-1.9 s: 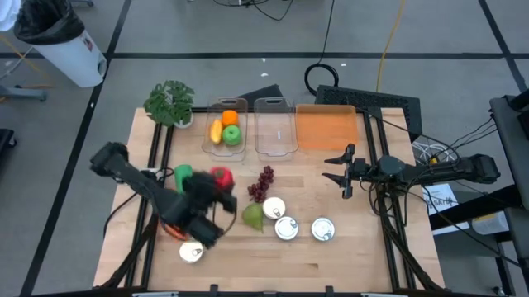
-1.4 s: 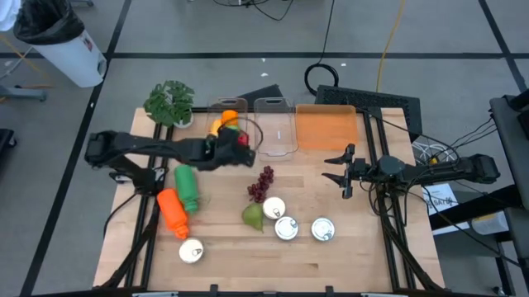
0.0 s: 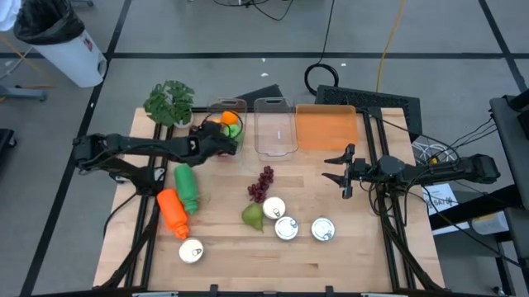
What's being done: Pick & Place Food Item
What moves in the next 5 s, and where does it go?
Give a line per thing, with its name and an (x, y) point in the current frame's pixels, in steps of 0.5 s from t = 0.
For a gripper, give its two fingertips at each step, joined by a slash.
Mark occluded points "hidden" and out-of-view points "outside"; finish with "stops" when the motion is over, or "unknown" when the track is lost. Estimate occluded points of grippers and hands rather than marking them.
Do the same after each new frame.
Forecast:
robot's left gripper: (215, 127)/(232, 133) (224, 128)/(236, 141) (215, 140)/(218, 160) (207, 151)/(208, 171) (203, 153)/(204, 173) (203, 154)/(204, 173) (203, 154)/(204, 174) (204, 155)/(204, 175) (204, 156)/(203, 173) (204, 154)/(205, 169) (203, 152)/(200, 166)

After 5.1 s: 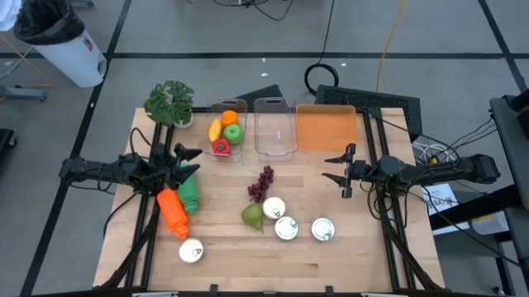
green pear: (253, 216) (253, 216) (253, 216) (252, 220) (247, 246) (254, 272) (262, 278) stops
robot's left gripper: (203, 151)/(200, 165) (231, 167)/(235, 182) (257, 175)/(267, 191) (245, 181)/(258, 193) (245, 184)/(256, 198) (245, 178)/(255, 193) (239, 184)/(248, 199) (233, 183)/(241, 199) (239, 186)/(244, 201) (247, 193)/(249, 200) (247, 193)/(249, 197)

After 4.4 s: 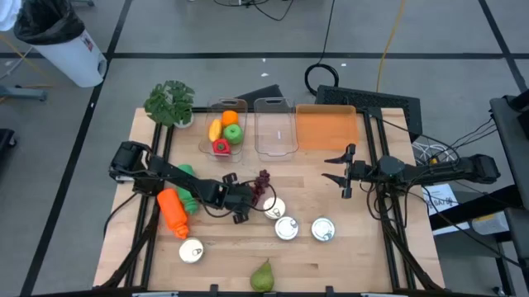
bunch of purple grapes: (258, 187) (256, 183) (255, 179) (252, 173) (241, 159) (231, 144) (228, 142) (229, 147) stops
robot's left gripper: (247, 193)/(249, 201) (247, 193)/(250, 198) (251, 195)/(252, 195) (247, 169)/(247, 170) (229, 148)/(229, 148) (221, 139)/(222, 140) (224, 144)/(225, 145) (224, 148)/(224, 149) (227, 149)/(229, 150) (221, 145)/(230, 150) (218, 139)/(228, 146)

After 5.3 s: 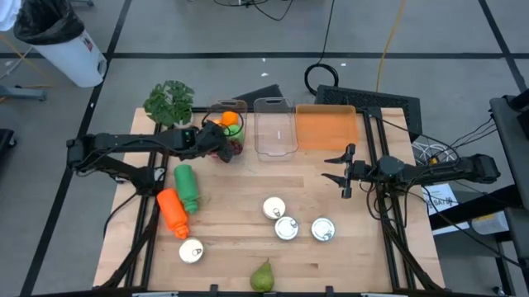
red bell pepper: (218, 148) (218, 150) hidden hidden (215, 153) (212, 153) (212, 153) stops
robot's left gripper: (217, 137)/(228, 143) (226, 140)/(235, 146) (230, 146)/(237, 151) (232, 145)/(239, 149) (233, 152)/(240, 155) (230, 142)/(236, 146) (229, 146)/(230, 147) (230, 155)/(230, 155) (234, 146)/(235, 147) (223, 142)/(223, 143) (215, 161)/(216, 163)

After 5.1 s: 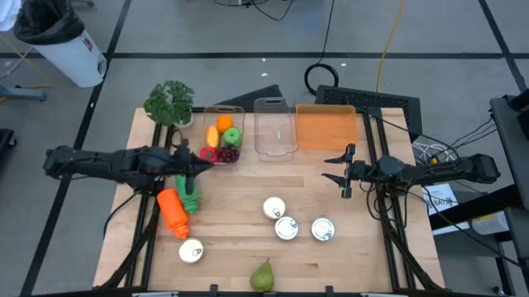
green pear: (262, 278) (262, 278) (262, 278) (262, 278) (262, 278) (262, 278) (262, 278) (262, 278) (255, 274) (236, 265) (236, 234)
robot's left gripper: (214, 164)/(214, 166) (203, 167)/(203, 169) (200, 178)/(200, 180) (207, 180)/(207, 181) (208, 173)/(208, 175) stops
robot's right gripper: (323, 174)/(324, 163) (323, 174)/(324, 162) (323, 174)/(324, 163) (325, 173)/(325, 163) (329, 172)/(326, 164) (348, 248)/(330, 227) (305, 295)/(291, 273) (276, 291)/(266, 269) (274, 287)/(263, 266) (250, 248)/(250, 226) (268, 236)/(270, 212)

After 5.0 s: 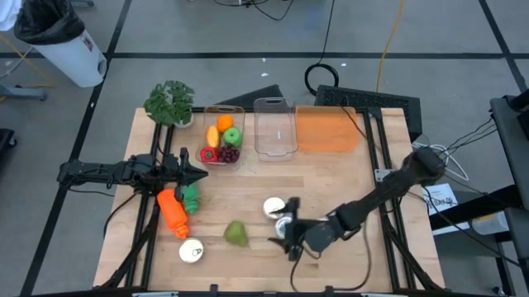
green pear: (236, 234) (262, 233) stops
robot's left gripper: (208, 173)/(208, 175) (208, 173)/(208, 175) (208, 173)/(208, 175) (208, 173)/(208, 175) (208, 173)/(208, 175) (207, 171)/(207, 172) (204, 167)/(204, 169) (204, 166)/(203, 168) (207, 161)/(207, 162) (222, 163)/(223, 166) (251, 203)/(253, 216)
robot's right gripper: (268, 236)/(270, 212) (308, 220)/(310, 197) (323, 208)/(323, 186) (329, 202)/(329, 181) (331, 189)/(333, 171) (333, 190)/(334, 175) (334, 188)/(335, 179) stops

